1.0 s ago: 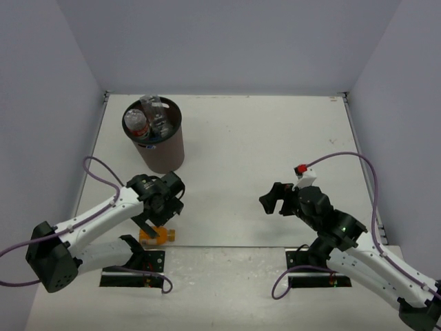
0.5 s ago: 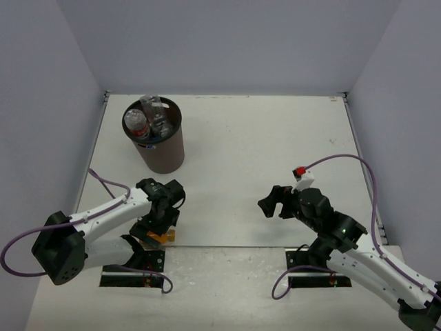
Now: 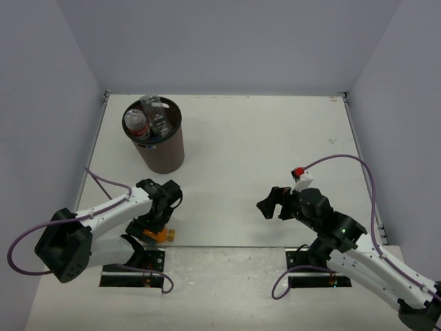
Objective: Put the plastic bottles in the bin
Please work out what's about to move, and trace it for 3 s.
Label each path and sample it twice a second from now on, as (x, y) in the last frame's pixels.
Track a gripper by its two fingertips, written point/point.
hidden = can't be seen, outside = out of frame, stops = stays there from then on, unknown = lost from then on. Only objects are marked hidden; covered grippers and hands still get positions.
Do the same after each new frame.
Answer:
small orange bottle: (156, 235) (162, 222) (187, 178) hidden hidden hidden hidden
robot's left gripper: (152, 245)/(165, 223) (157, 234)/(165, 219) (189, 160)/(206, 151) (175, 99)/(196, 100) (157, 94)/(178, 100) (155, 103)/(174, 110) (150, 110)/(175, 118)

